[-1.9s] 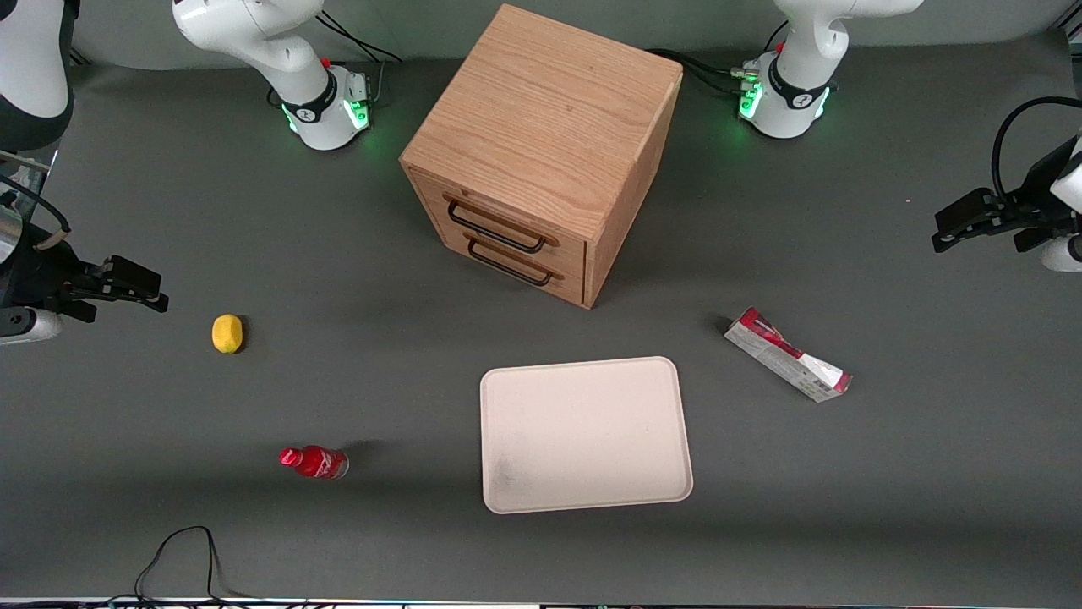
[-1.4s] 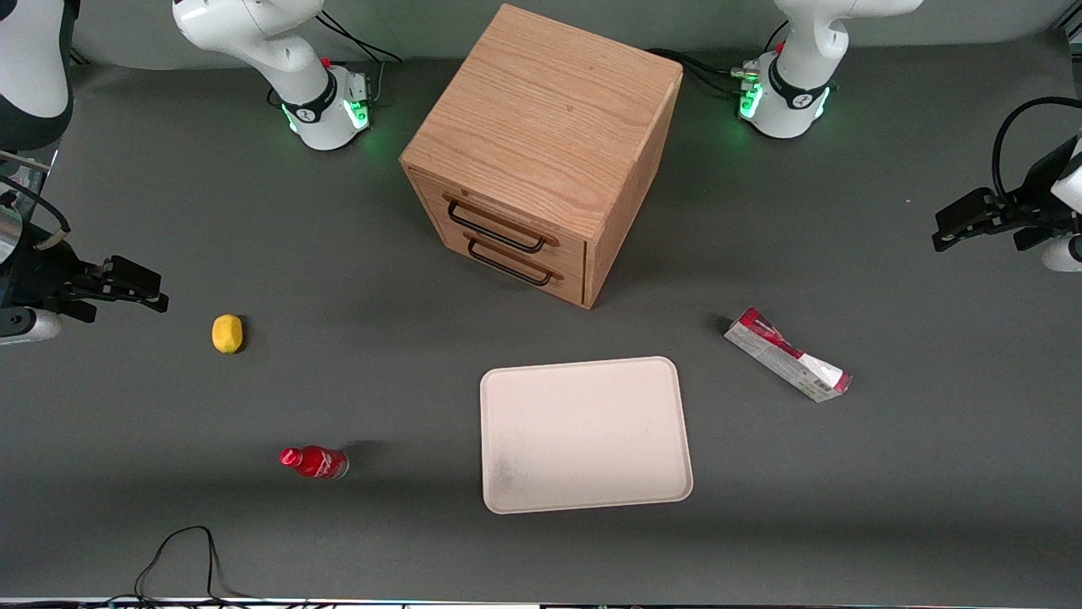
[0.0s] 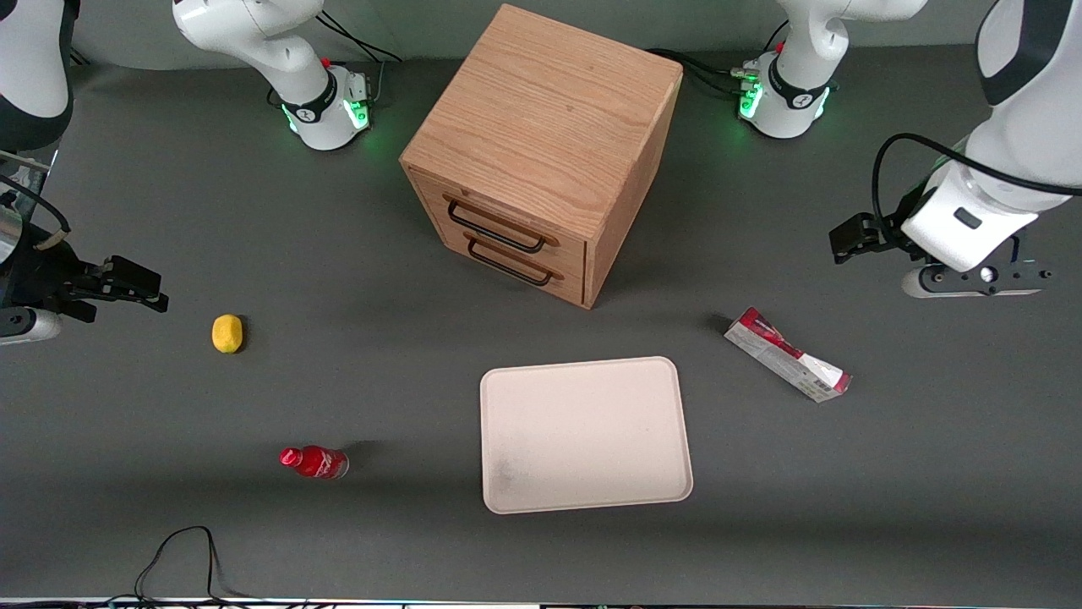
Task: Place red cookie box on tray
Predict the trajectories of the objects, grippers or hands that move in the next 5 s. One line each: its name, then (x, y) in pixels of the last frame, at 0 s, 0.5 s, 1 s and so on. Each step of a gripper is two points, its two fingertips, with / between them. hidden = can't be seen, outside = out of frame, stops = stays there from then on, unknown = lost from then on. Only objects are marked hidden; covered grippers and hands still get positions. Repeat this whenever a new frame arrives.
red cookie box: (788, 355) (788, 355) (788, 355) (788, 355) (788, 355) (788, 355) (788, 355) (790, 355) (803, 355) (840, 332) (860, 327)
gripper: (838, 258)/(908, 254) (843, 276)/(901, 247) (852, 303)/(883, 250) (812, 336)/(840, 288) (788, 352)/(811, 310) (771, 367)/(793, 328) (773, 372)/(791, 337) (780, 359)/(784, 353) (795, 357)/(796, 355) (836, 334)/(837, 332) (856, 325)/(857, 323)

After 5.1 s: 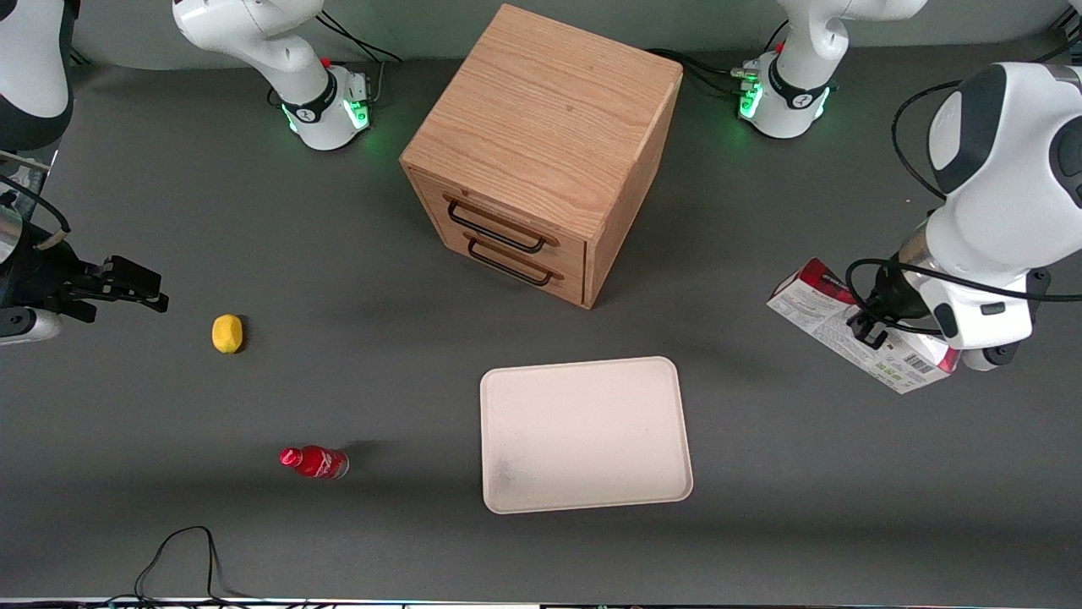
red cookie box: (862, 326) (783, 335) (723, 367) (696, 388) (678, 415) (675, 424) stops
gripper: (854, 325)/(855, 324) (777, 332)/(779, 331) (712, 364)/(714, 364) (694, 383)/(695, 382) (671, 415)/(673, 415) (670, 421)/(671, 421) (670, 423)/(675, 422) (654, 427)/(698, 423) (675, 399)/(734, 391) (702, 347)/(772, 337) (787, 344)/(860, 336)

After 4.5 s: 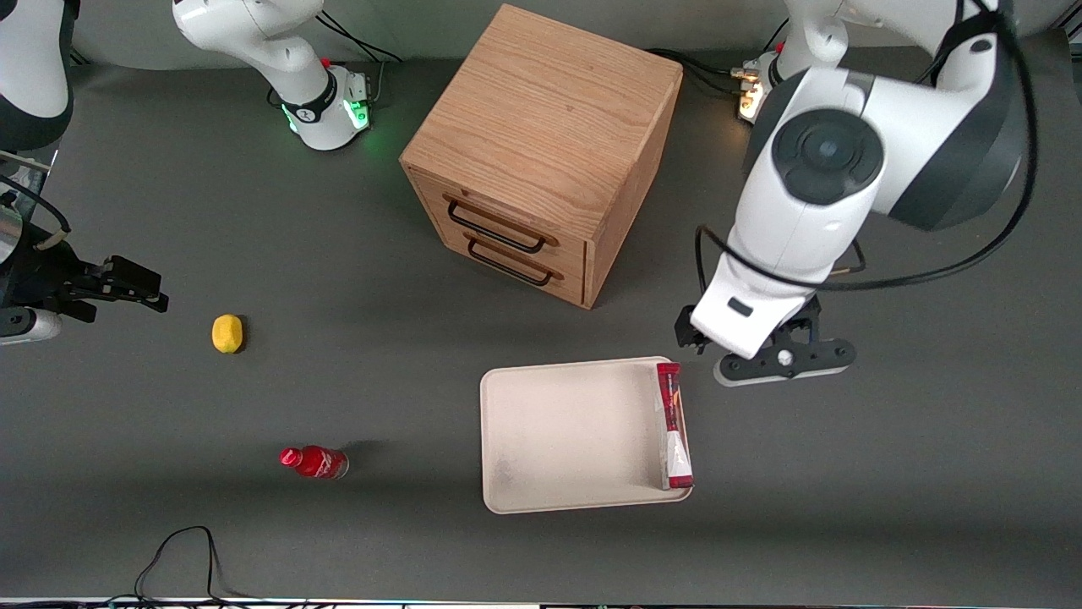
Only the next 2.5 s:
gripper: (701, 348)/(771, 338) (783, 344)/(856, 336) (902, 311)/(979, 308) (949, 292)/(1027, 287) (956, 270)/(1035, 264) (947, 260)/(1025, 255)

